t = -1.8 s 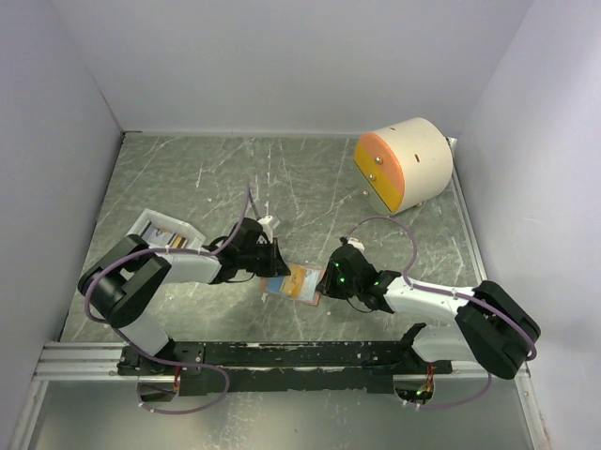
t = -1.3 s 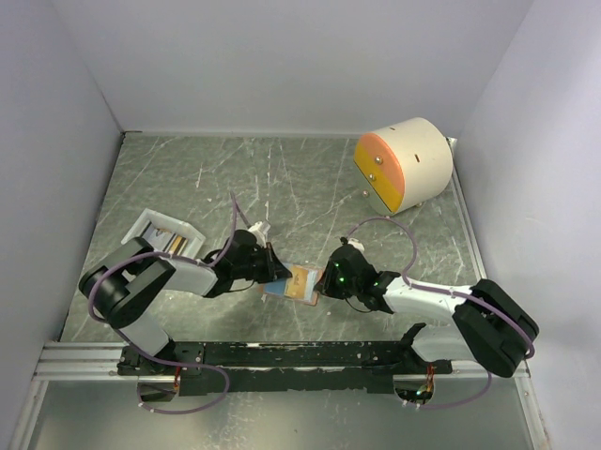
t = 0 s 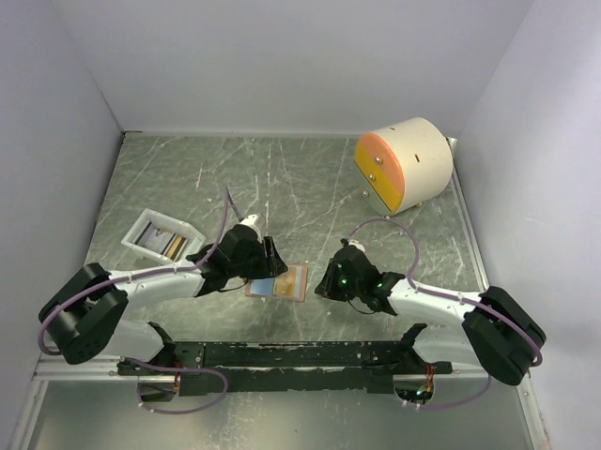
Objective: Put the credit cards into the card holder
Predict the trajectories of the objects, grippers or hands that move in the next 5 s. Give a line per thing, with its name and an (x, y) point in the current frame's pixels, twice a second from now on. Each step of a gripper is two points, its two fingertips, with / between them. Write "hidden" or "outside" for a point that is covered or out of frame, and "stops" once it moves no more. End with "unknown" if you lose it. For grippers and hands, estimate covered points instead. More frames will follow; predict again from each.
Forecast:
brown card holder with blue sleeves: (277, 281) (278, 281) (279, 280) (283, 282) (285, 283) (285, 283) (287, 283) (289, 283) (292, 282) stops
orange credit card: (285, 281) (286, 281) (288, 280) (292, 282) (294, 283) (294, 283) (296, 283) (300, 283) (304, 282) (308, 283) (310, 283)
robot's left gripper: (273, 269)/(287, 268) (274, 275)/(277, 274) (276, 276)/(280, 275) (293, 279)/(293, 279) (294, 281)/(301, 280) (283, 278)/(294, 278) (283, 278)/(295, 278) (289, 278)/(299, 278) (295, 280)/(304, 279) (299, 281)/(306, 279) (291, 262)/(304, 261)
robot's right gripper: (316, 290)/(321, 291) (314, 290)/(318, 291) (311, 289)/(315, 290) (310, 288)/(315, 289) (313, 286)/(317, 287) (313, 285)/(317, 286) (313, 286)/(317, 287) (313, 286)/(317, 287) (313, 287)/(317, 287) (317, 285)/(321, 286) (320, 278)/(330, 279)

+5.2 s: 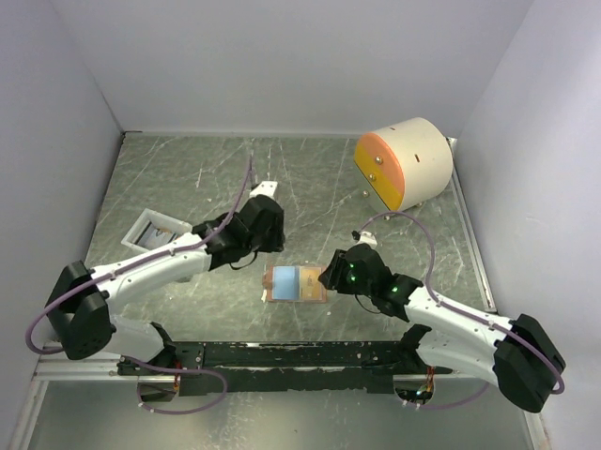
robot's left gripper: (269, 236)/(284, 238) (184, 218)/(199, 222) (158, 229)/(172, 236) (161, 228)/(176, 236) (163, 236)/(178, 245) (160, 235)/(173, 243) (161, 235)/(174, 243) (155, 231)/(167, 238) (144, 225)/(155, 231) (141, 226)/(149, 231) (142, 222)/(148, 226)
robot's right gripper: (320, 277)/(332, 279) (320, 275)/(332, 276) (319, 273)/(331, 273) (321, 270)/(333, 270) (323, 268)/(335, 268) (326, 266)/(338, 267) stops

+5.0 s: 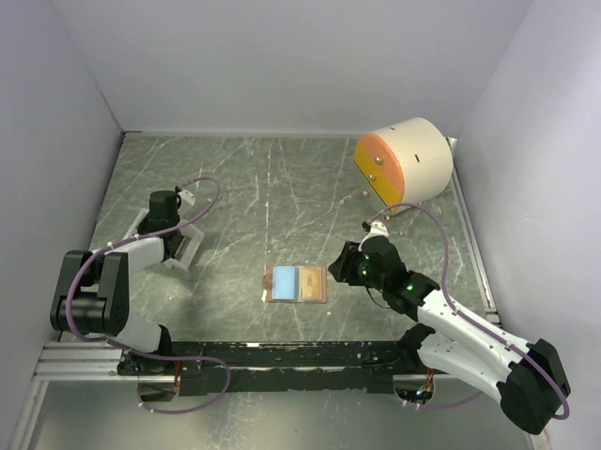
white card tray: (163, 238) (163, 237) (162, 236) (155, 233) (150, 232) stops
silver credit card: hidden hidden hidden hidden hidden hidden hidden (266, 254) (278, 265) (283, 264) (298, 269)
robot's left gripper: (142, 222)/(148, 226) (142, 225)/(150, 229) (142, 222)/(146, 225) (146, 223)/(146, 223) (151, 223)/(151, 223) (155, 217)/(155, 217) (181, 201)/(181, 201) (236, 231)/(236, 231) (272, 257)/(272, 257) (276, 255)/(277, 255) (266, 262)/(271, 260)
robot's right gripper: (330, 267)/(342, 268) (331, 267)/(343, 268) (331, 266)/(343, 267) (332, 265)/(343, 266) (330, 266)/(342, 267) (326, 263)/(337, 264) (321, 262)/(331, 264) (307, 256)/(312, 257) (296, 251)/(300, 252) (297, 250)/(297, 251) (308, 254)/(309, 254)

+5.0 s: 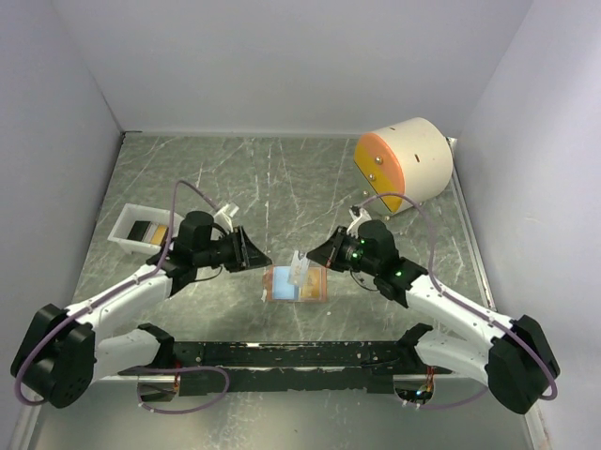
silver credit card: (299, 269) (305, 273) (303, 273) (301, 278) (301, 283) (300, 284) (302, 283) (303, 282) (300, 283) (297, 283) (293, 283)
robot's left gripper: (266, 264)/(271, 262) (274, 284)/(274, 284) (271, 289)/(271, 289) (269, 291)/(269, 291) (269, 291)/(269, 291) (270, 290)/(270, 290) (271, 290)/(271, 290) (278, 293)/(278, 293) stops
robot's right gripper: (308, 255)/(309, 255) (312, 258)/(314, 258) (311, 258)/(312, 258) (310, 264)/(311, 264) (311, 271)/(312, 271) (307, 271)/(308, 271) (305, 269)/(307, 269) (309, 267)/(321, 269) (304, 274)/(315, 276) (294, 280)/(305, 282) (289, 280)/(299, 281)

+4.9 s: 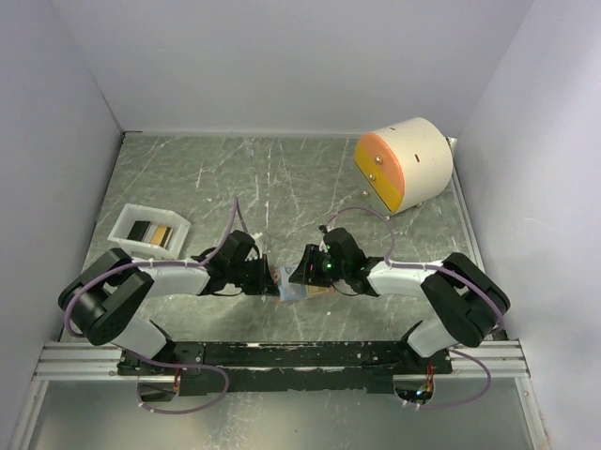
silver credit card: (294, 283) (288, 284) (288, 284) (287, 285) (291, 286) (299, 285) (308, 283) stops
robot's left gripper: (278, 293)/(278, 293) (272, 277)/(275, 277) (275, 277)/(283, 276) (275, 280)/(284, 279) (294, 276)/(301, 275) (305, 267)/(313, 268) (229, 223)/(240, 225) (146, 225)/(160, 224) (140, 230)/(157, 230) (140, 230)/(157, 232) (148, 225)/(158, 227)
robot's right gripper: (289, 280)/(300, 282) (289, 283)/(297, 284) (293, 284)/(296, 285) (293, 284)/(296, 284) (301, 275)/(310, 276) (319, 264)/(329, 266) (315, 269)/(326, 270) (314, 261)/(326, 261) (316, 259)/(328, 258) (316, 256)/(328, 255) (317, 253)/(329, 251)

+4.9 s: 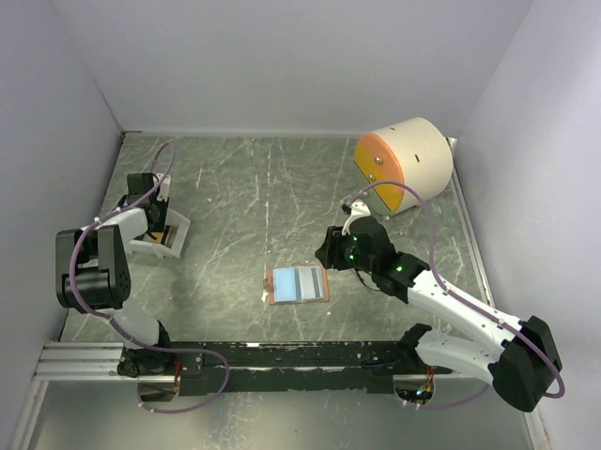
robot's left gripper: (147, 225)/(158, 227) (160, 226)/(161, 226) (156, 219)/(156, 219) (150, 210)/(150, 210) (147, 203)/(147, 203) (146, 222)/(162, 219) (151, 230)/(168, 220) (148, 243)/(163, 231) (150, 247)/(162, 237) (156, 242)/(156, 242) (146, 240)/(148, 238)
robot's right gripper: (317, 253)/(329, 251) (317, 253)/(329, 252) (317, 253)/(330, 251) (317, 253)/(330, 251) (307, 247)/(319, 246) (300, 246)/(312, 245) (299, 248)/(311, 246) (301, 247)/(313, 245) stops

